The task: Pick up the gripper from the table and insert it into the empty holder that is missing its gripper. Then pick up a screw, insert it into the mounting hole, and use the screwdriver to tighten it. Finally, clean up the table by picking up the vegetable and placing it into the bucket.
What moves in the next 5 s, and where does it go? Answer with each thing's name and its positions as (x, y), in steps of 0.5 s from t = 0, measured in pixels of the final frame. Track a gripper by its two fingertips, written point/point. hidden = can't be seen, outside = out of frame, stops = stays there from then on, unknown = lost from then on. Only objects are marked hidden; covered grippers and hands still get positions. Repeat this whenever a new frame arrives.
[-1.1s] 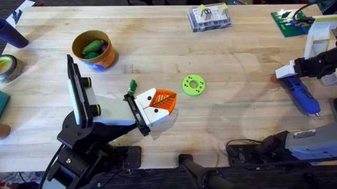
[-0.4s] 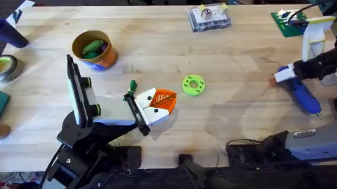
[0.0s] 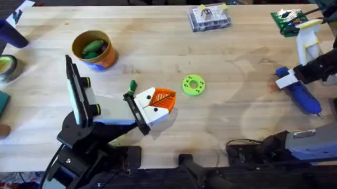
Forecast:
blue electric screwdriver: (299, 91) (299, 92) (300, 97) (312, 59) (285, 40) (258, 21) (226, 7) (173, 13) (151, 32) (148, 32) (146, 35)
right gripper: (273, 88)/(289, 79) (276, 89)/(291, 80) (281, 89)/(294, 82) (301, 51)/(313, 49) (275, 33)/(287, 32) (250, 15)/(261, 14) (218, 2)/(228, 0) (156, 9)/(167, 0) (133, 28)/(144, 15) (131, 28)/(142, 15) (129, 30)/(140, 18)

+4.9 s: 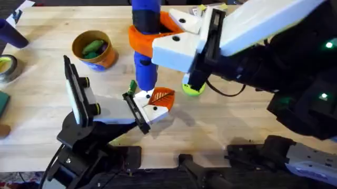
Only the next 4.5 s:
blue electric screwdriver: (146, 34) (146, 37) (145, 39) (144, 40) (147, 42) (141, 35) (139, 9) (188, 20) (217, 46) (215, 56)
right gripper: (129, 29)/(140, 17) (129, 32)/(140, 22) (127, 36)/(138, 24) (127, 36)/(137, 25) (131, 40)/(142, 26) (124, 32)/(134, 19) (124, 6)/(134, 3) (174, 18)/(185, 14) (202, 51)/(212, 41) (199, 64)/(209, 53)

